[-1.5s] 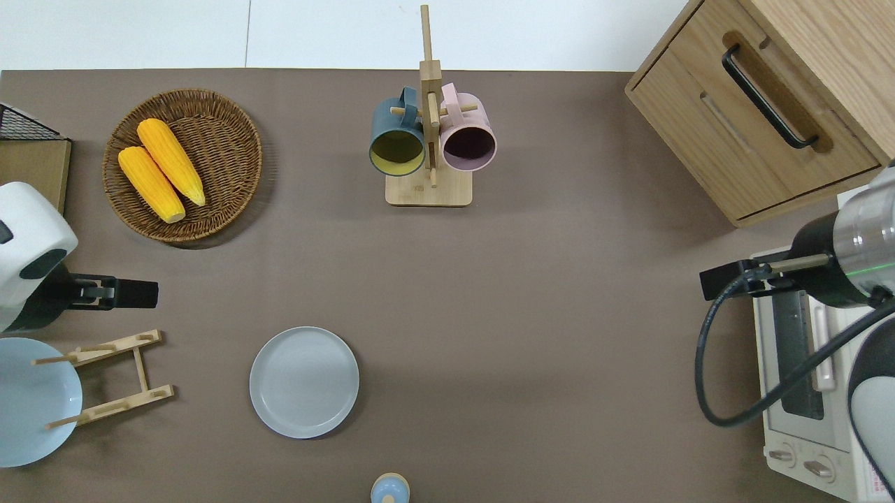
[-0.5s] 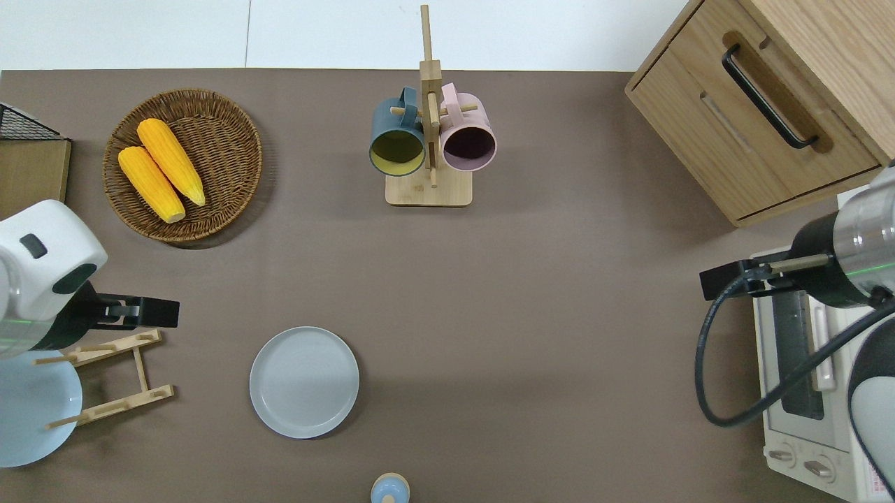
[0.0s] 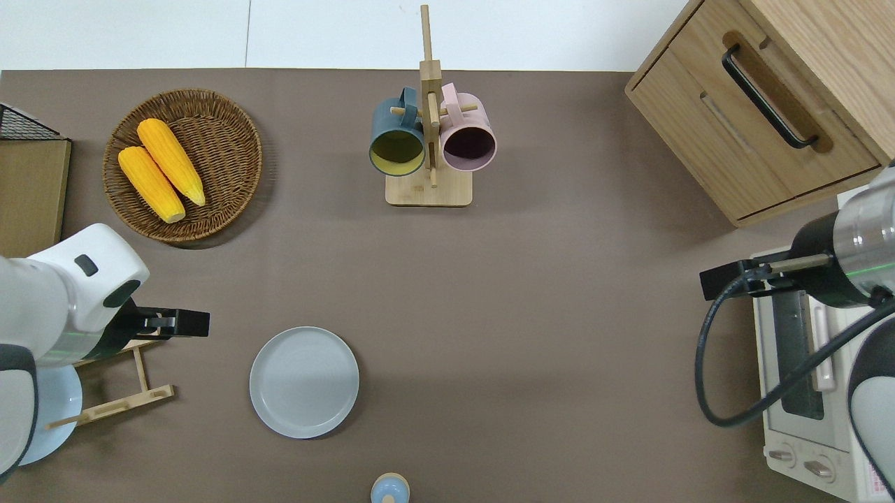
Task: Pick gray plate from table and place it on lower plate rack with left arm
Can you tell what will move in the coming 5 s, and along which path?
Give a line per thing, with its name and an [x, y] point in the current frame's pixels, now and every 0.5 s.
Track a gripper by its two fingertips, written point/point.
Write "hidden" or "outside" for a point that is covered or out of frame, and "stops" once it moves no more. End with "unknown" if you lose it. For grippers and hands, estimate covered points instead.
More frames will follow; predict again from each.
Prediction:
gray plate: [303, 381] [303, 381] [303, 381] [303, 381] [303, 381] [303, 381] [321, 381] [326, 380] [323, 378] [315, 378] [303, 383]
left gripper: [208, 324]/[208, 326] [233, 339]/[233, 339] [257, 354]/[257, 353] [280, 368]/[280, 366] [291, 371]/[292, 370] [303, 373]/[304, 370] [302, 374]/[304, 371] [302, 374]/[303, 373] [298, 373]/[299, 372] [287, 373]/[287, 372] [271, 376]/[271, 374]

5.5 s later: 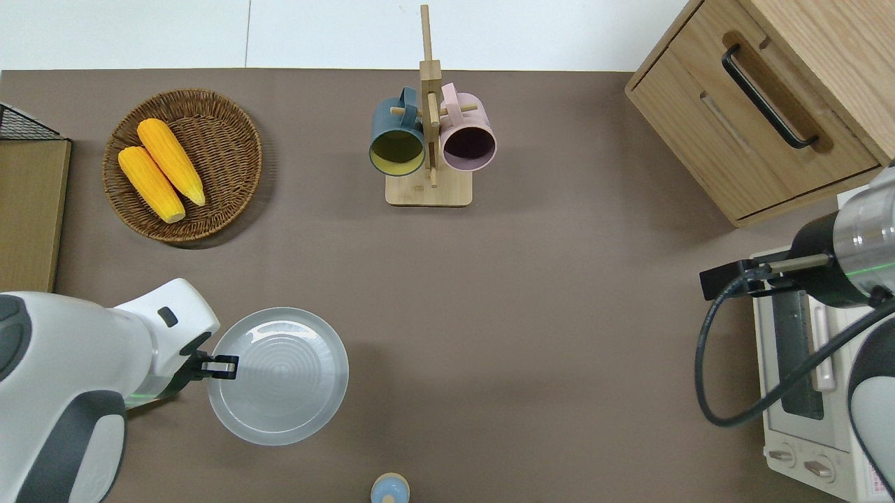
gray plate: [278, 376] [235, 377] [186, 375] [136, 372] hidden hidden hidden [77, 365] [90, 365] [95, 366] [98, 372]
left gripper: [236, 367]/[236, 366] [197, 367]/[197, 366] [155, 366]/[155, 365] [113, 363]/[113, 363] [99, 359]/[100, 359] [86, 355]/[88, 355] [78, 350]/[80, 350] [80, 342]/[83, 342] [93, 340]/[96, 340] [98, 341]/[100, 341] [98, 347]/[104, 345]

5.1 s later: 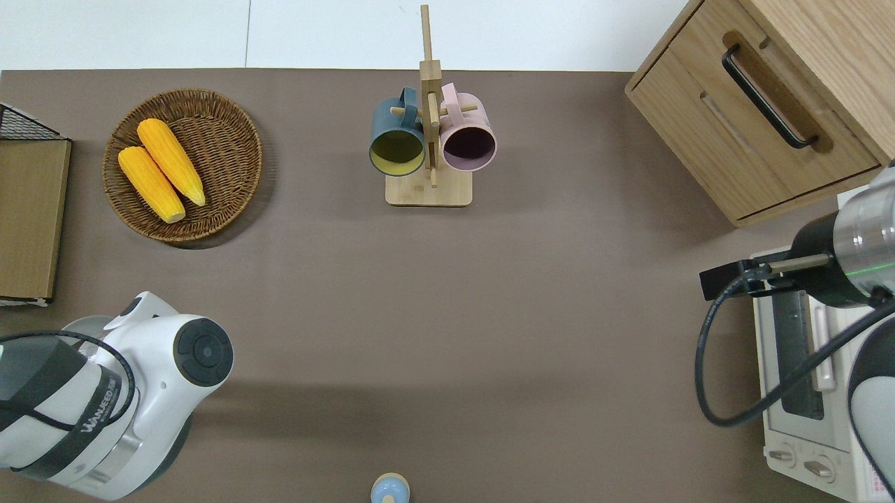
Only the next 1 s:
left gripper: [98, 348]/[105, 345] [169, 312]/[166, 304] [239, 275]/[227, 263]

